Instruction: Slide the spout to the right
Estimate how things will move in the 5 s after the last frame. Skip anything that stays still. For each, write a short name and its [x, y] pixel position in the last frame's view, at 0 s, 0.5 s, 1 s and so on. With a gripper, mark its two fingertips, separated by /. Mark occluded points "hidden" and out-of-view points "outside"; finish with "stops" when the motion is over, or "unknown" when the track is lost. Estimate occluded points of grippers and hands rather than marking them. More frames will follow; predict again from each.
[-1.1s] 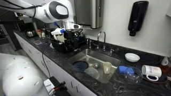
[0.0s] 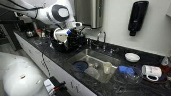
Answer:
chrome gooseneck faucet spout: [102, 39] [102, 39] [102, 39] [102, 39] [102, 39] [102, 39] [103, 39] [104, 39] [105, 39] stops
black robot gripper: [80, 47]/[76, 46] [85, 44]/[83, 44] [88, 43]/[86, 42] [89, 40]/[88, 40] [91, 38]/[90, 38] [96, 37]/[95, 37] [100, 38]/[99, 38] [103, 38]/[102, 38] [106, 39]/[105, 39] [108, 39]/[107, 39] [102, 43]/[101, 43]

